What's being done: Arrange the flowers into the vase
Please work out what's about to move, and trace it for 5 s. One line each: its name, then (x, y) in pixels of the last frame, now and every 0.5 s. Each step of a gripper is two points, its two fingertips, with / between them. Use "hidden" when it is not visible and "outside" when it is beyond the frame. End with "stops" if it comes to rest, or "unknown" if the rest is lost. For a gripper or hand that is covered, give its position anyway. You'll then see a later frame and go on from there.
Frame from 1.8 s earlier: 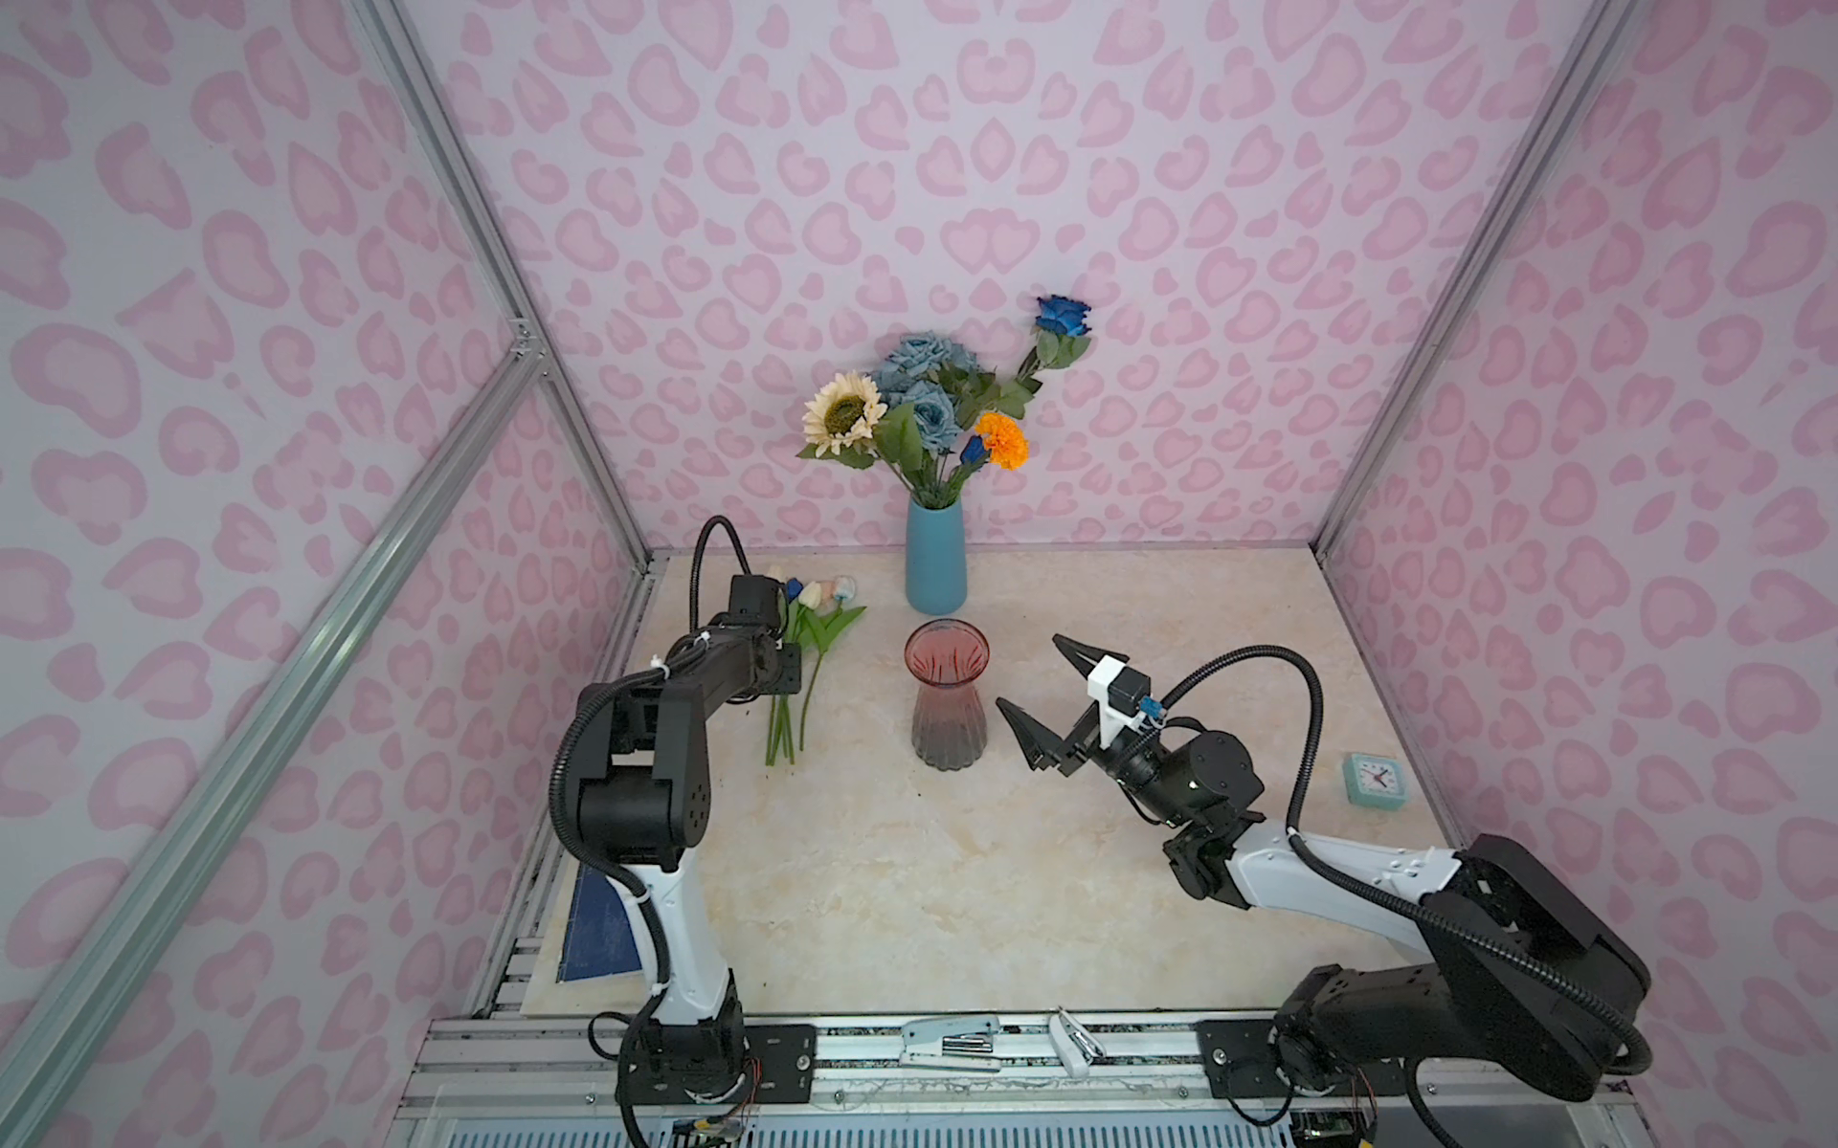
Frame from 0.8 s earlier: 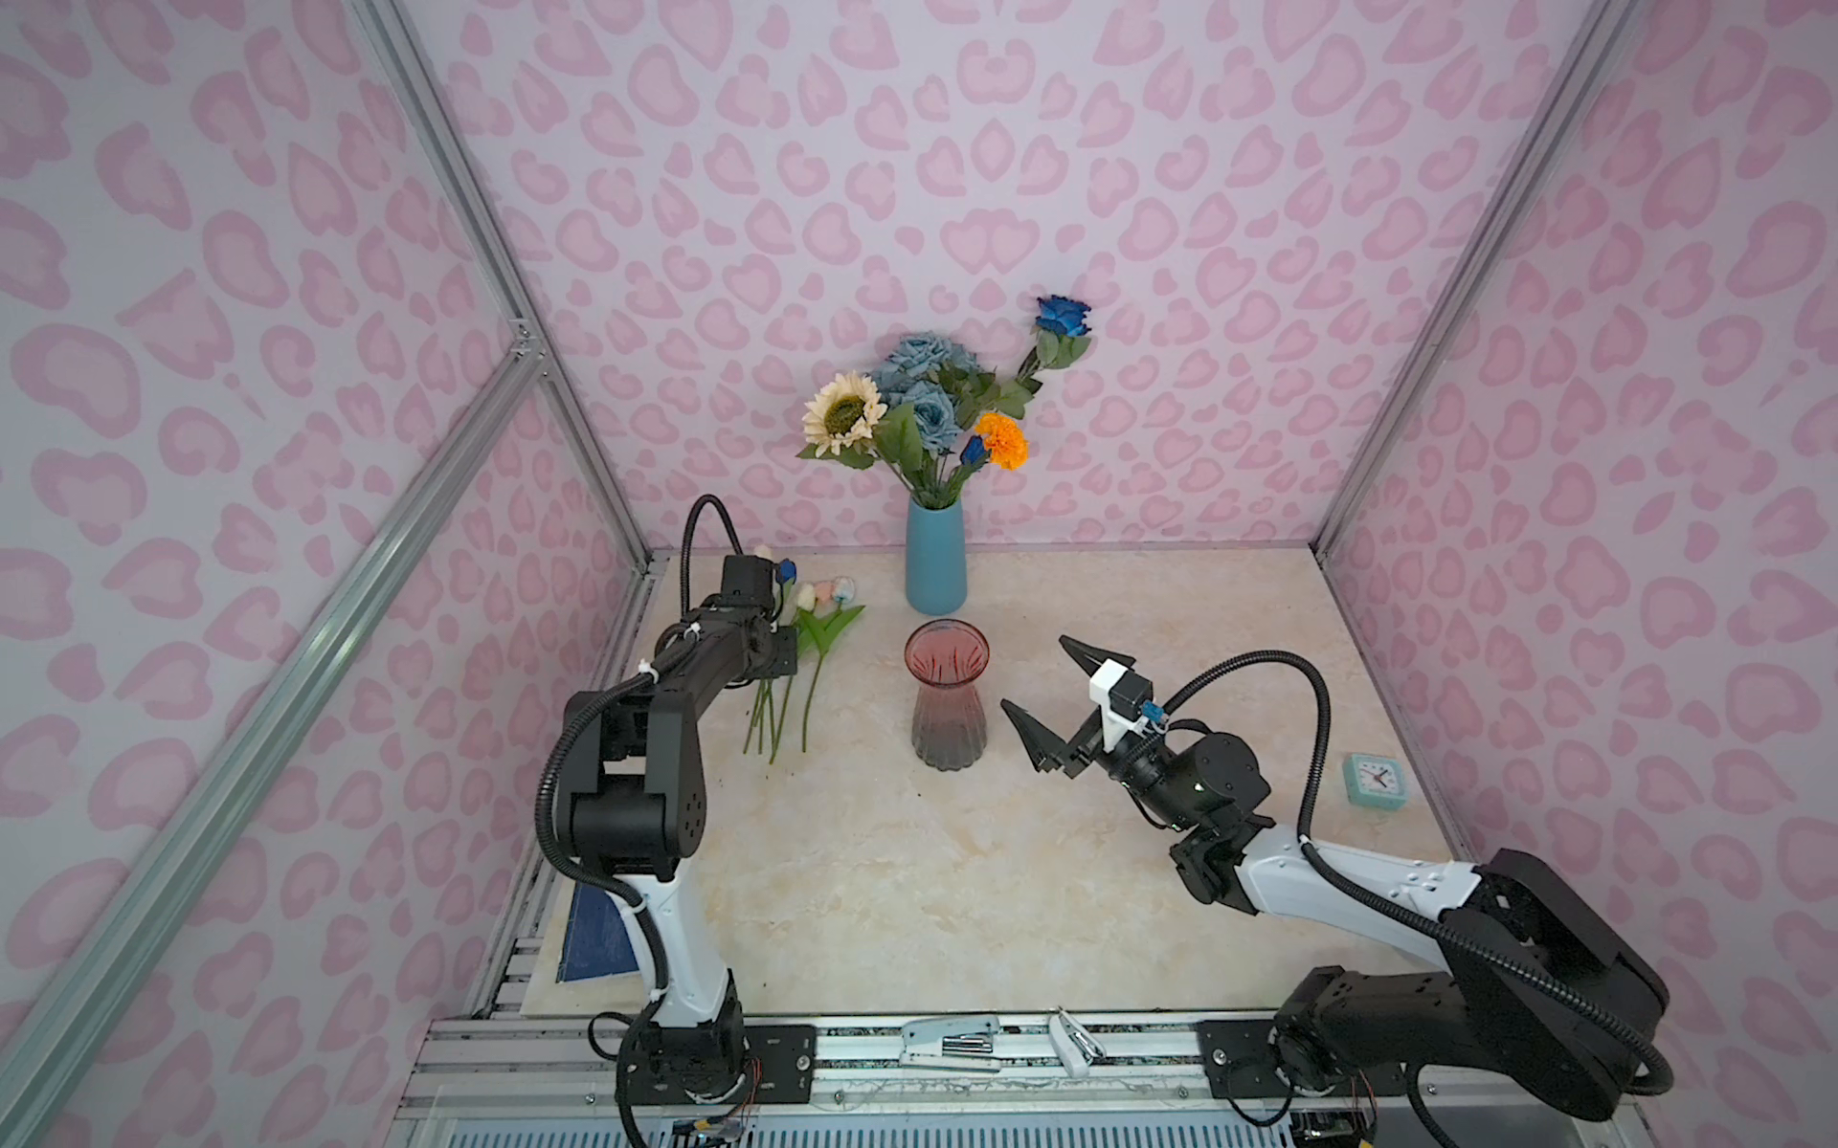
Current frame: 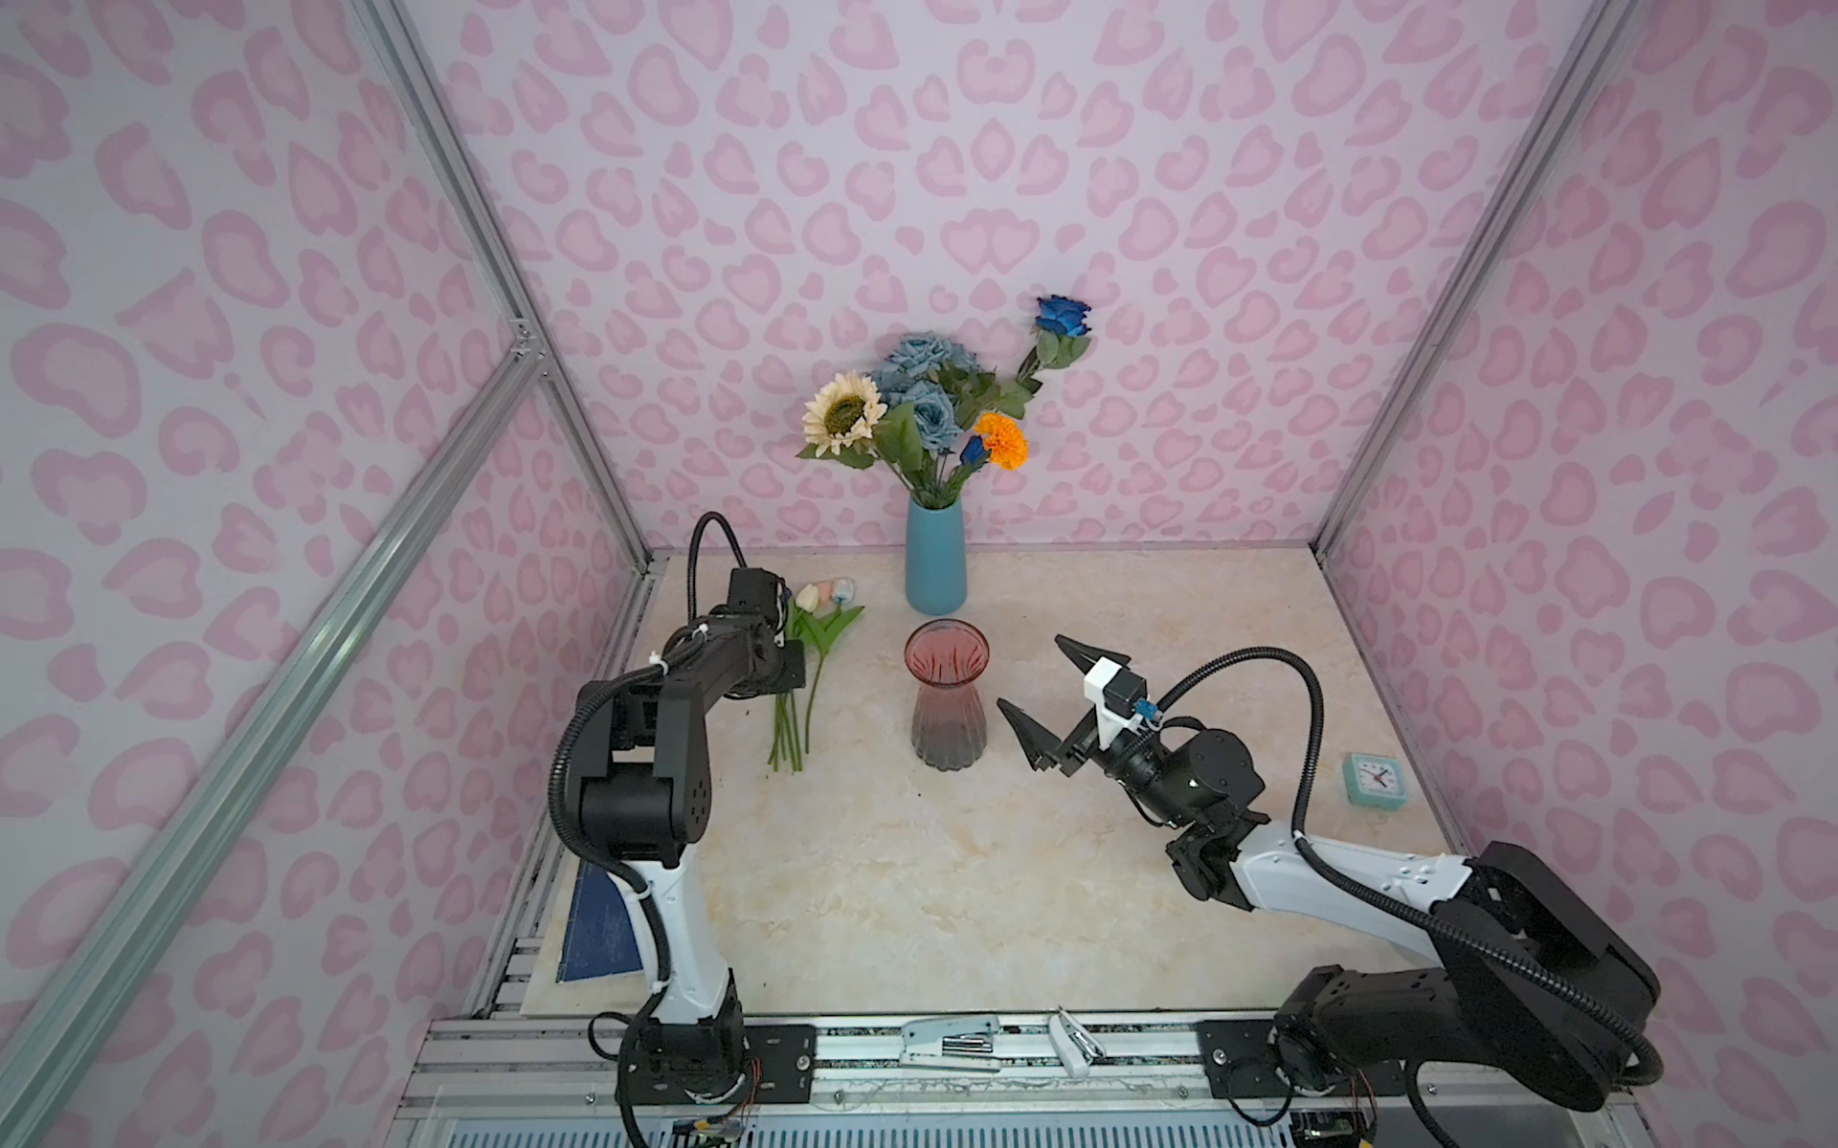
dark blue tulip: (784, 666) (784, 666) (784, 666) (781, 658) (784, 606) (883, 517) (952, 503) (973, 509) (982, 520) (968, 536) (966, 549)
robot's left gripper: (776, 678)/(786, 678) (788, 673)/(800, 671) (788, 684)/(799, 683) (789, 679)/(791, 679) (788, 645)/(789, 644) (880, 586)/(882, 587) (945, 587)/(947, 588) (964, 564)/(966, 565) (963, 585)/(968, 589) (949, 599)/(959, 605) (944, 608)/(962, 620)
robot's right gripper: (1001, 699)/(1055, 641) (998, 696)/(1052, 637) (998, 696)/(1052, 638) (1004, 699)/(1059, 641) (1002, 680)/(1058, 621) (993, 649)/(1043, 595) (1002, 659)/(1051, 606) stops

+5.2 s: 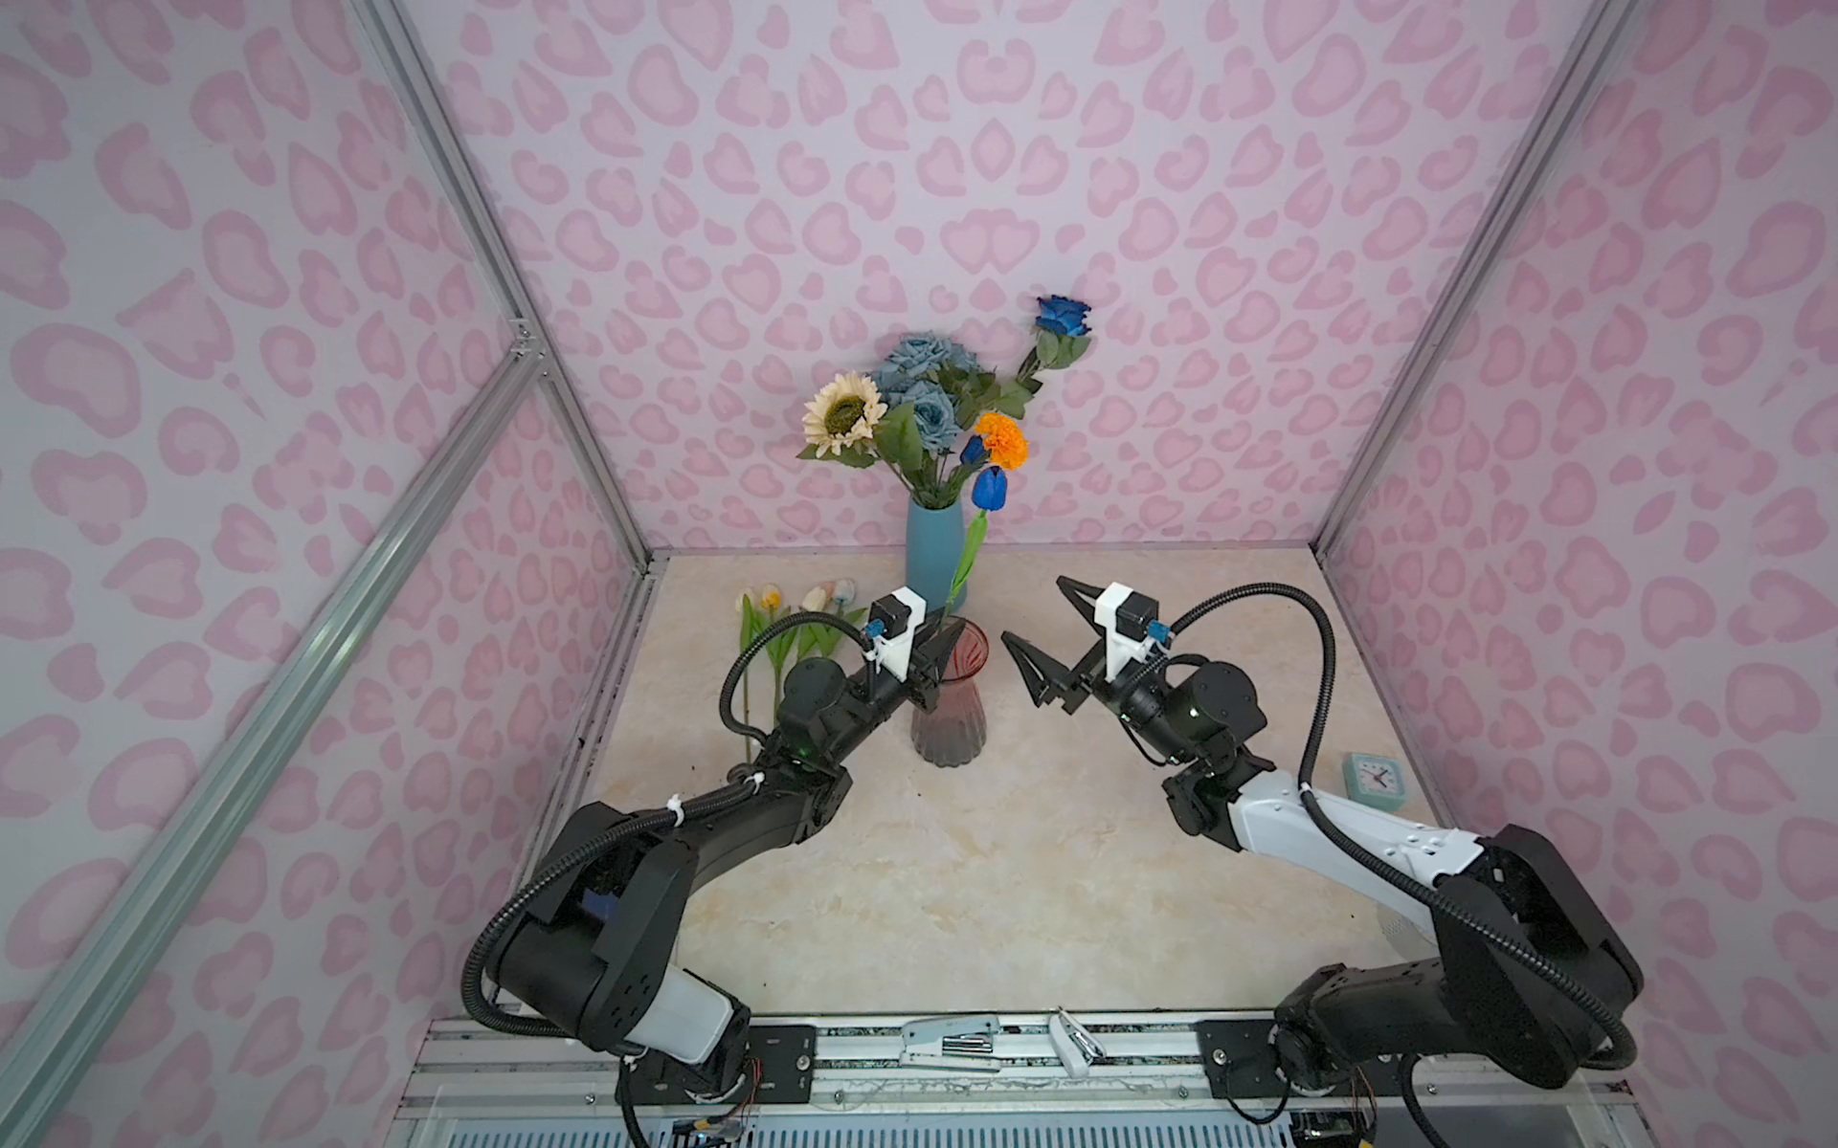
dark blue tulip: (968, 554) (974, 557) (962, 579) (951, 616) (947, 653) (942, 683) stops
robot's left gripper: (949, 611)/(964, 622) (954, 613)/(969, 625) (955, 612)/(970, 625) (953, 610)/(972, 625) (948, 614)/(974, 635) (903, 597)/(956, 639) (777, 583)/(842, 605) (704, 644)/(757, 629) (725, 686)/(759, 679) (738, 684)/(753, 682) (726, 681)/(727, 681)
robot's right gripper: (1006, 632)/(1058, 581) (950, 618)/(975, 579) (950, 610)/(960, 594) (952, 608)/(959, 597) (957, 614)/(966, 599) (980, 613)/(997, 590) (987, 623)/(1008, 596) (1003, 640)/(1027, 607) (1014, 648)/(1043, 609) stops

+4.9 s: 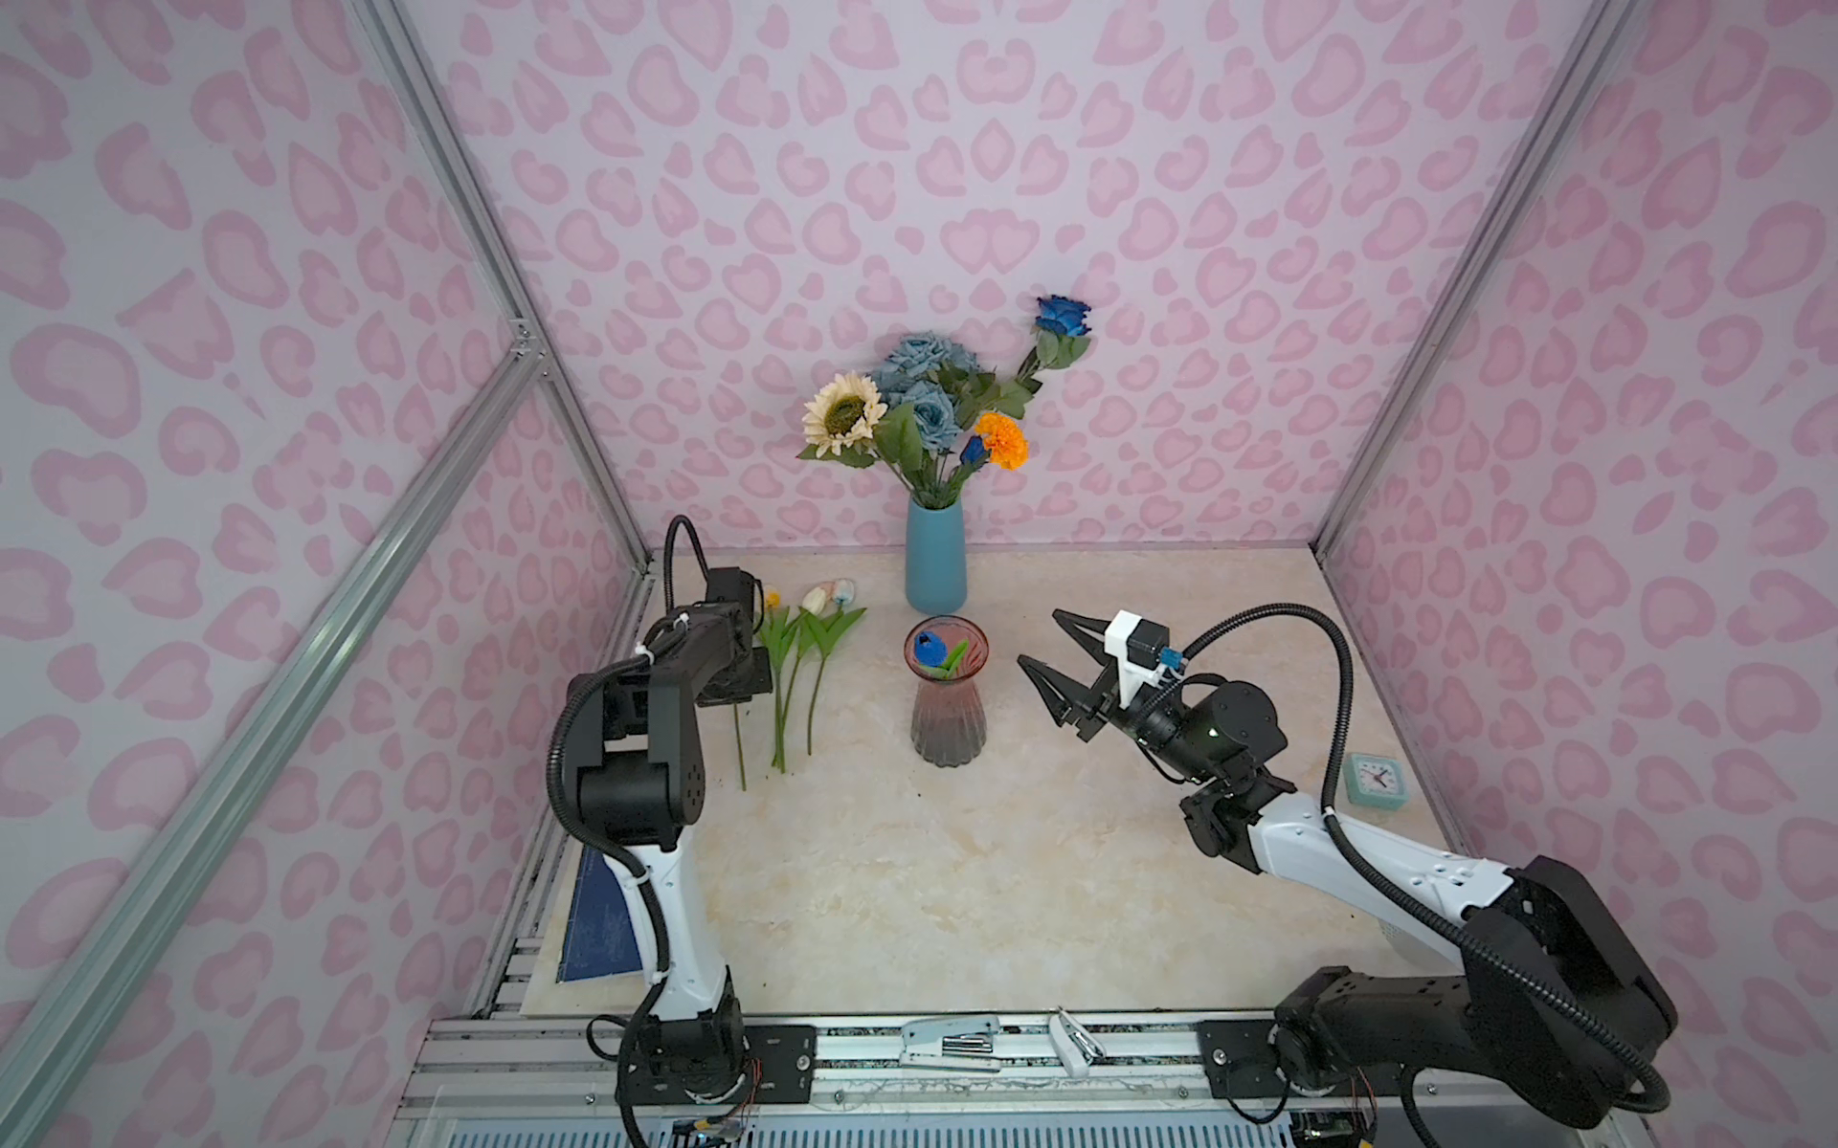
white tulip: (735, 683) (733, 615) (823, 521) (883, 482) (925, 495) (937, 532) (948, 580) (971, 663) (971, 663) (971, 663) (956, 674)
robot's left gripper: (734, 694)/(735, 693) (732, 630)/(734, 629) (825, 567)/(826, 568) (881, 531)/(882, 532) (934, 538)/(935, 539) (937, 576)/(939, 577) (925, 600)/(947, 616) (917, 608)/(943, 629) (811, 587)/(845, 599) (748, 631)/(778, 629) (780, 666)/(802, 667)
robot's right gripper: (1021, 656)/(1053, 615) (1016, 652)/(1049, 610) (1017, 650)/(1050, 607) (1015, 654)/(1049, 610) (1015, 656)/(1050, 611) (1014, 657)/(1051, 612) (1011, 660)/(1049, 614) (993, 644)/(1027, 600) (1007, 637)/(1043, 585) (992, 653)/(1026, 603) (951, 711)/(980, 657)

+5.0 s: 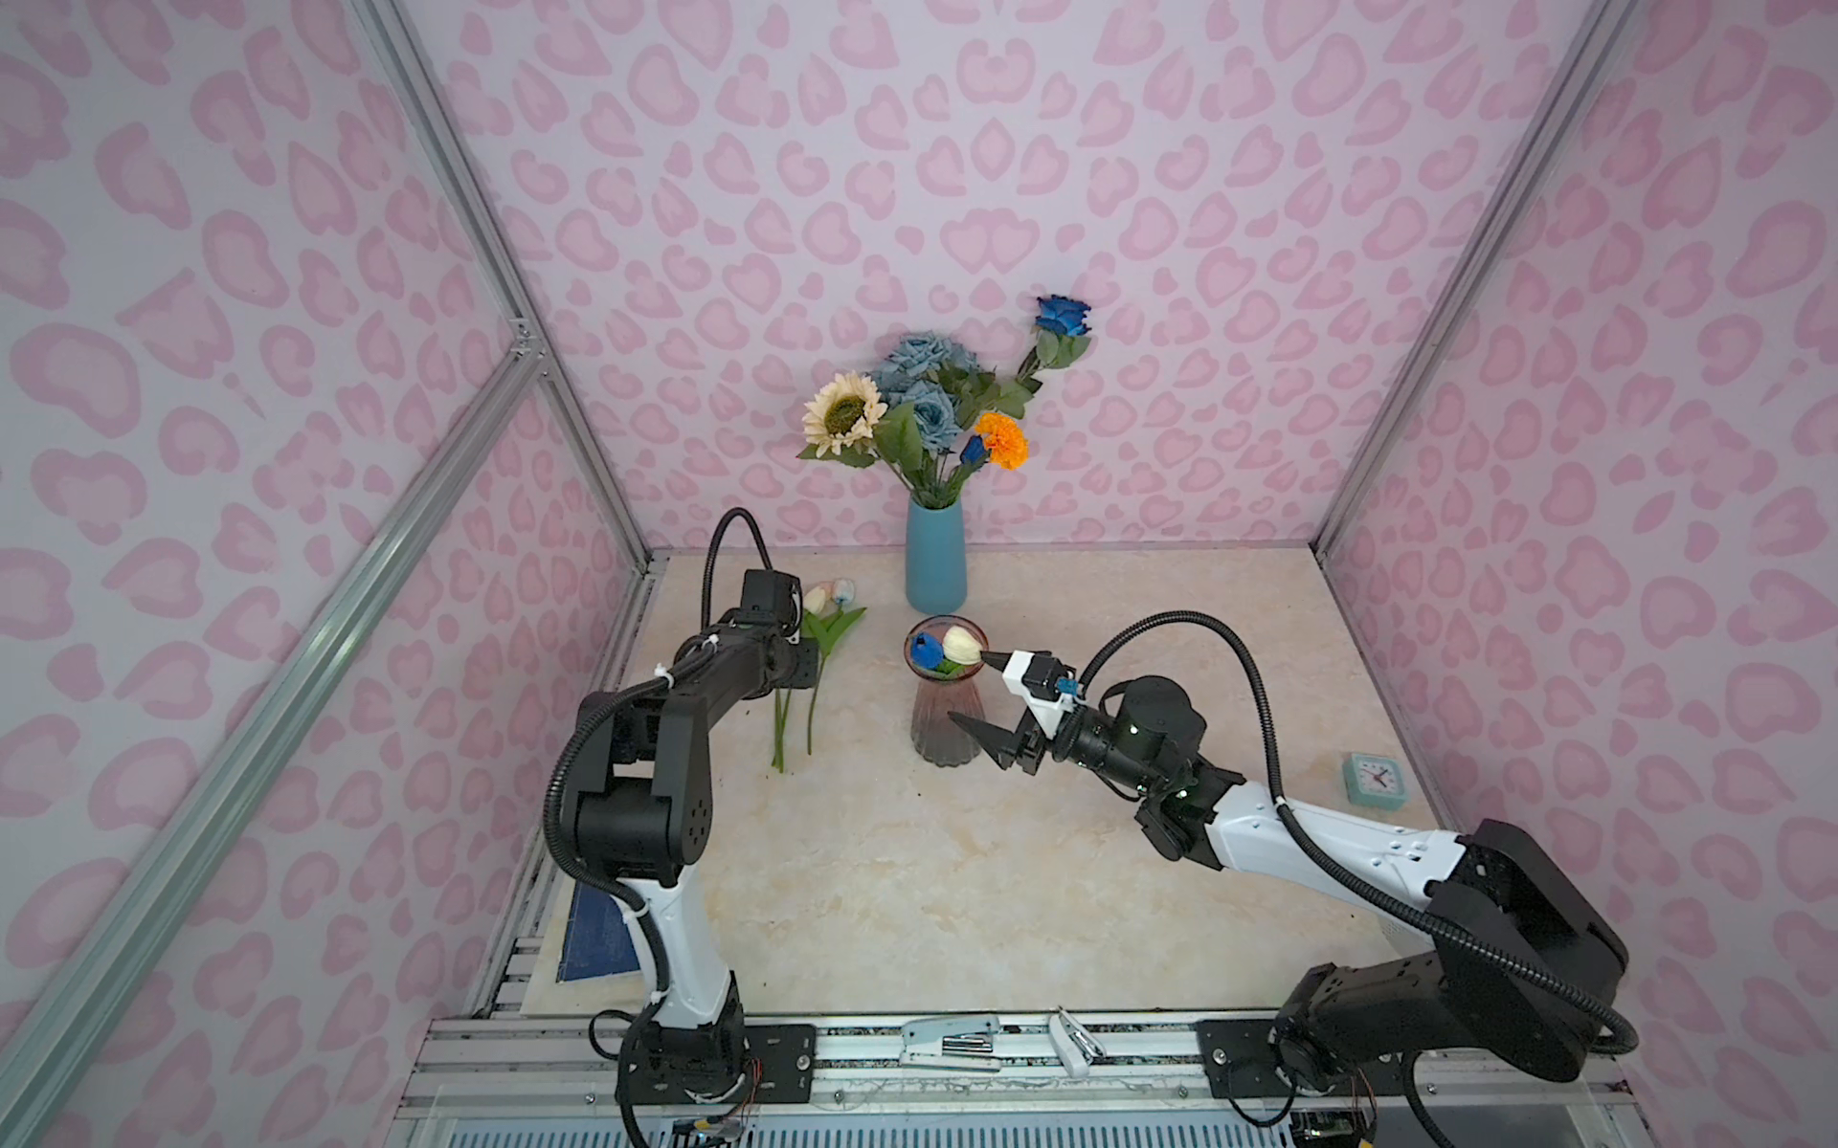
pink tulip: (795, 663) (795, 663) (793, 663) (783, 647) (789, 664) (793, 680) (789, 680) (785, 678) (782, 673) (784, 653) (779, 626)
pale blue tulip: (824, 649) (824, 649) (824, 649) (827, 628) (840, 638) (849, 649) (847, 649) (844, 646) (837, 641) (833, 624) (819, 608)
robot's left gripper: (780, 666)/(802, 667) (785, 667)/(802, 669) (794, 666)/(798, 666) (785, 640)/(788, 641) (788, 641)/(799, 641) (800, 662)/(805, 662) (786, 692)/(802, 692) (775, 693)/(795, 693) (785, 696)/(787, 696) (783, 668)/(785, 668) (769, 637)/(772, 638)
robot's right gripper: (951, 711)/(980, 657) (971, 698)/(1005, 644) (984, 694)/(1021, 641) (996, 691)/(1036, 640) stops

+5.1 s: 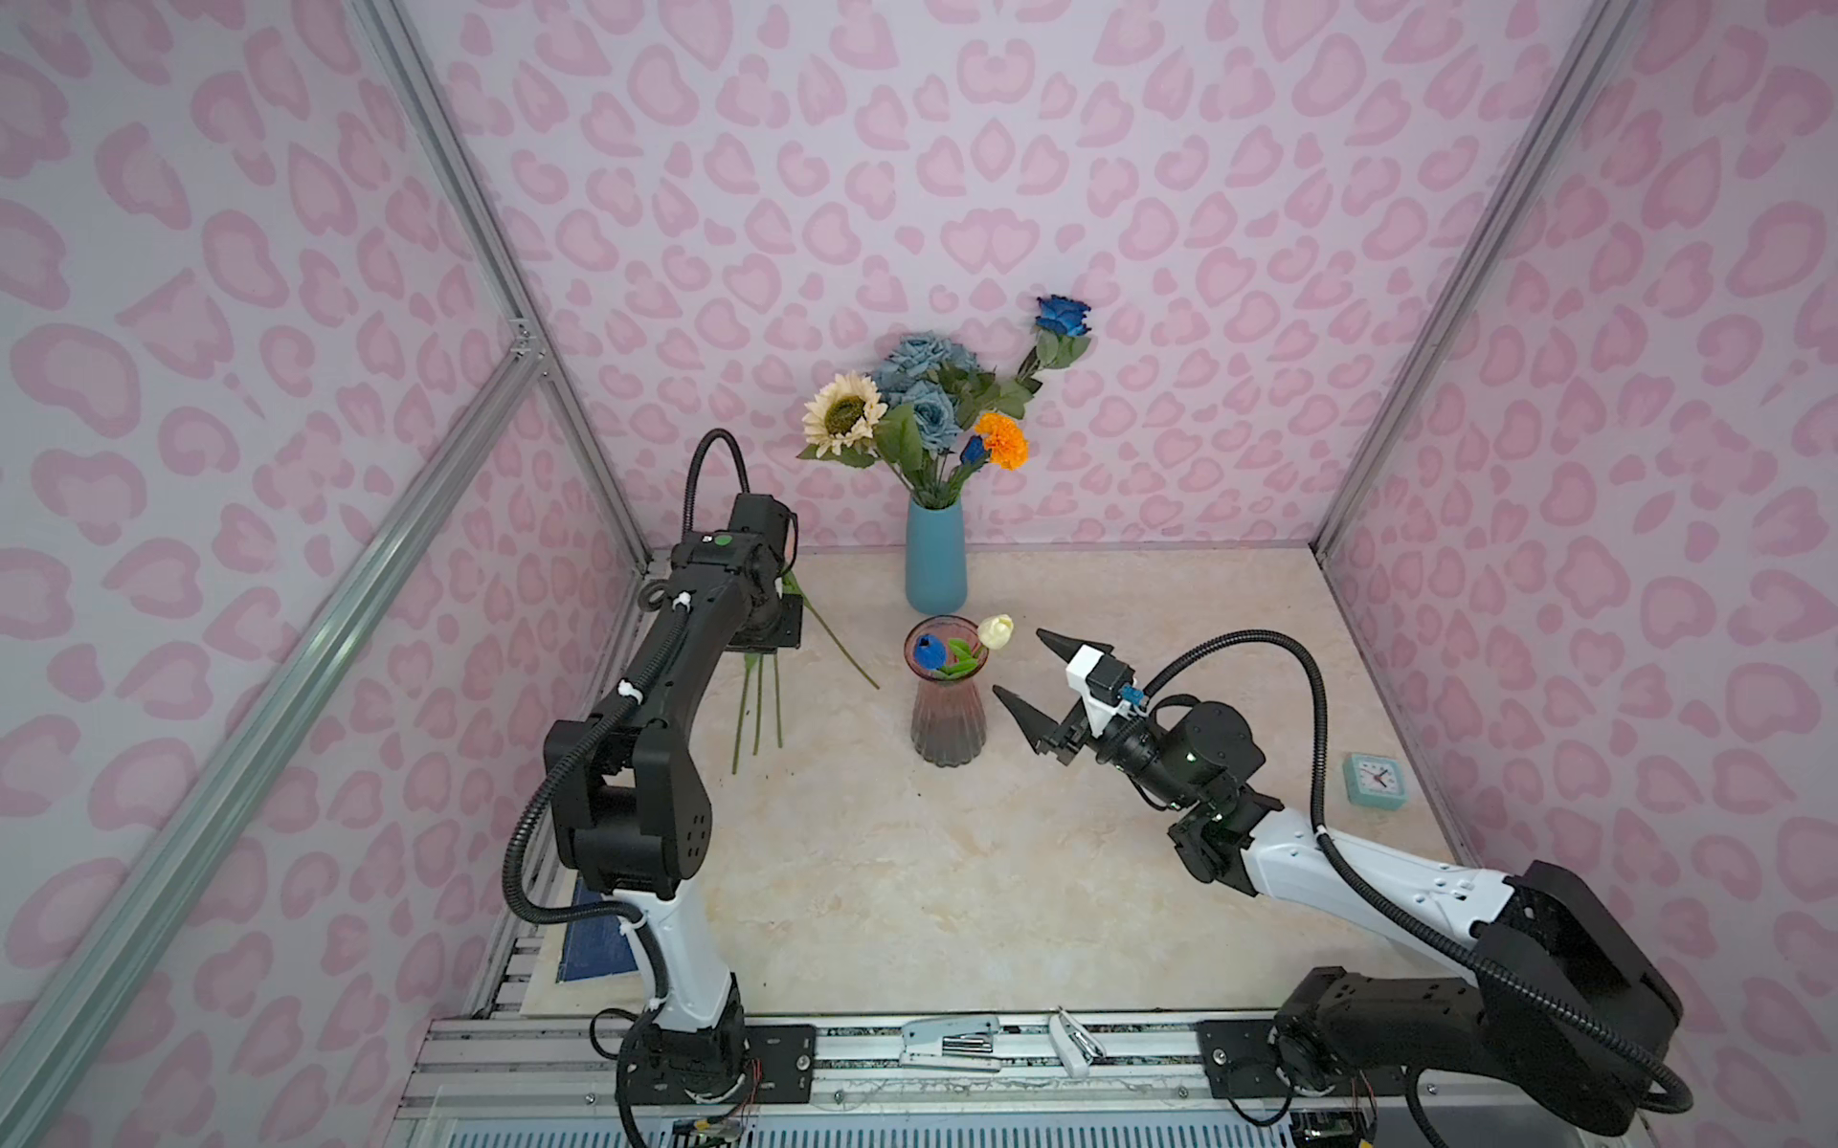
pink tulip: (778, 620) (787, 610) (795, 601) (804, 591) (862, 509) (887, 494) (915, 524) (930, 557) (936, 568) (929, 572) (926, 584)
pale blue tulip: (816, 606) (830, 613) (844, 621) (859, 629) stops
robot's left gripper: (764, 643)/(767, 644) (751, 635)/(753, 635) (789, 647)/(791, 647) (797, 621)/(800, 621) (864, 565)/(867, 566) (903, 538)/(905, 540) (927, 558)/(929, 560) (939, 590)/(941, 591) (942, 601)/(944, 602) (936, 603)/(952, 614) (926, 601)/(959, 628)

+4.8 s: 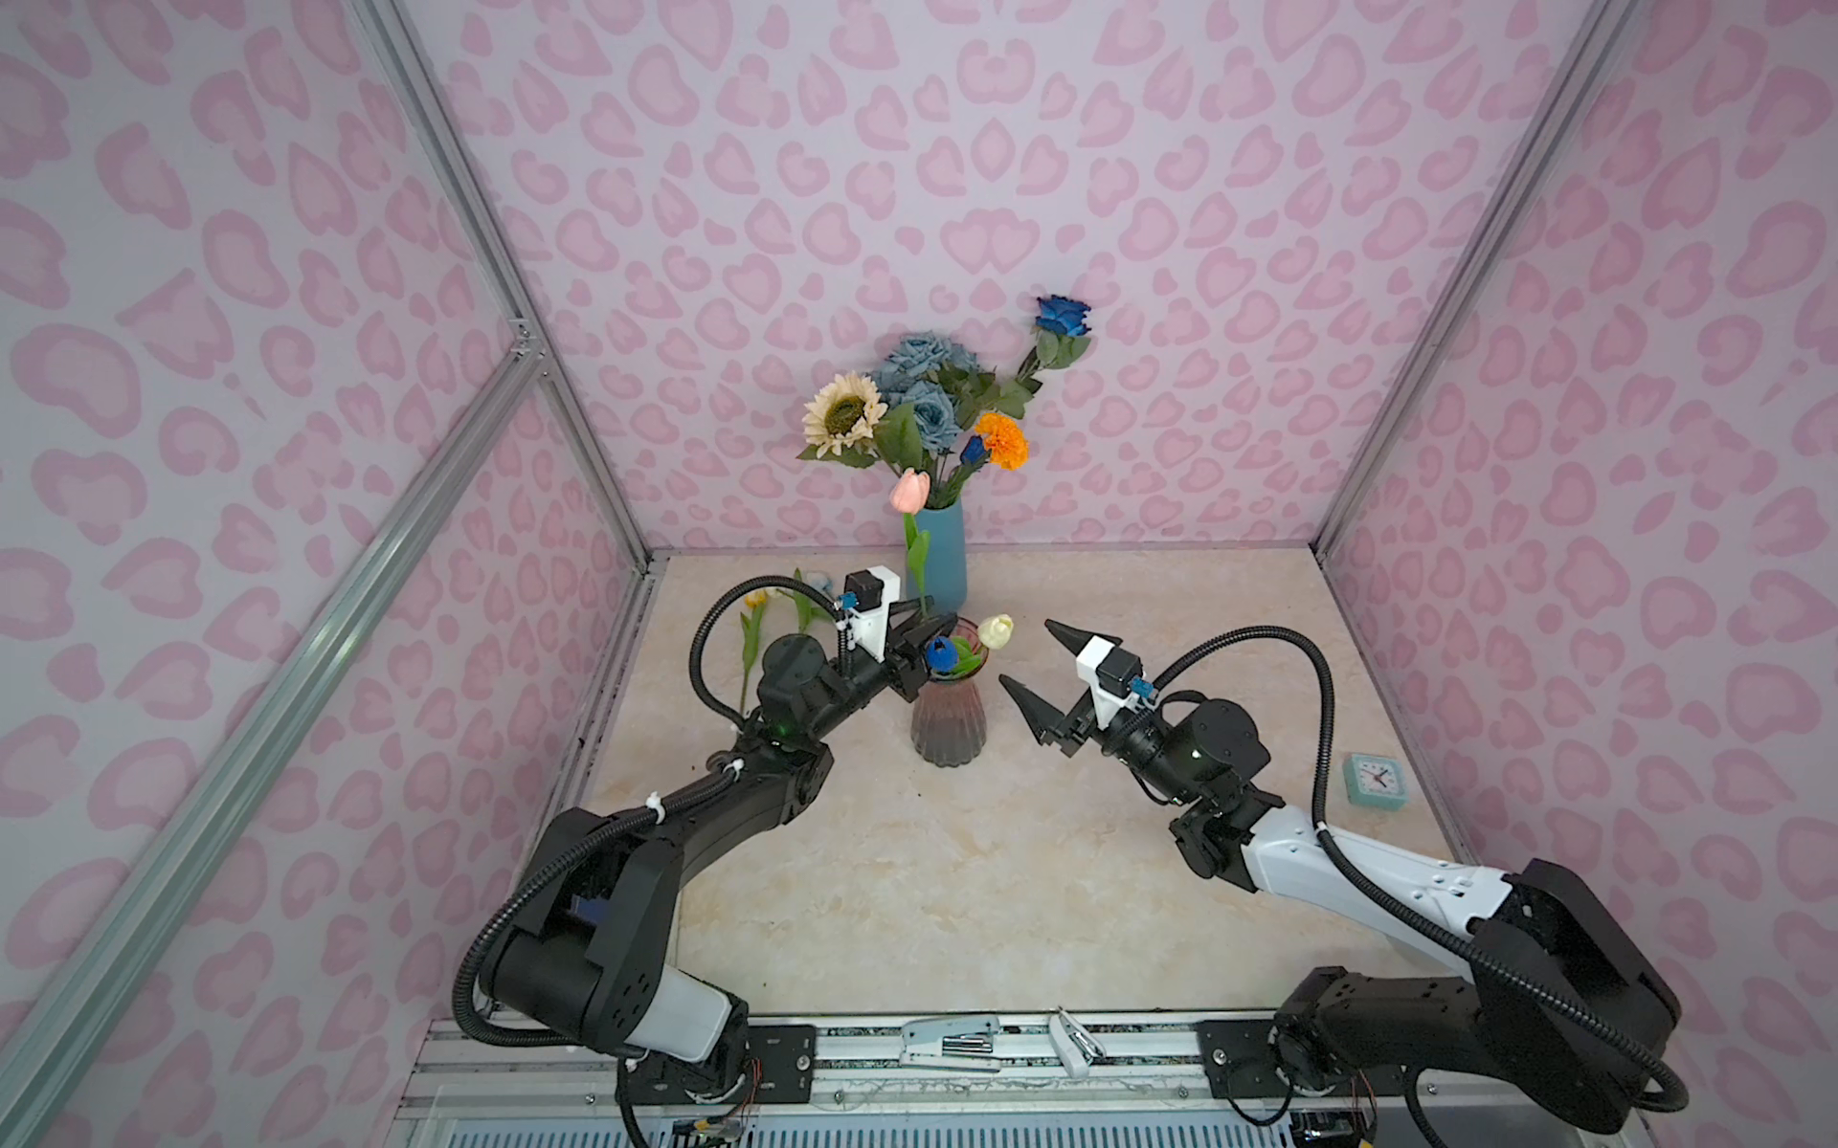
pink tulip: (922, 571) (931, 598) (925, 599) (928, 597) (932, 598) (935, 603) (941, 611) stops
robot's left gripper: (934, 601)/(957, 618) (930, 621)/(943, 632) (923, 611)/(946, 631) (928, 610)/(951, 633) (937, 606)/(960, 630) (940, 608)/(962, 632) (916, 602)/(947, 630) (823, 581)/(870, 606) (758, 609)/(800, 608) (765, 658)/(804, 657) (775, 658)/(801, 659)
robot's right gripper: (1002, 675)/(1044, 625) (1009, 648)/(1054, 599) (1000, 608)/(1043, 556) (980, 599)/(1003, 552) (932, 619)/(940, 563) (927, 633)/(928, 595) (950, 622)/(959, 567) (987, 596)/(1018, 545) (1040, 597)/(1084, 555) (1032, 662)/(1076, 616) (1034, 657)/(1080, 610)

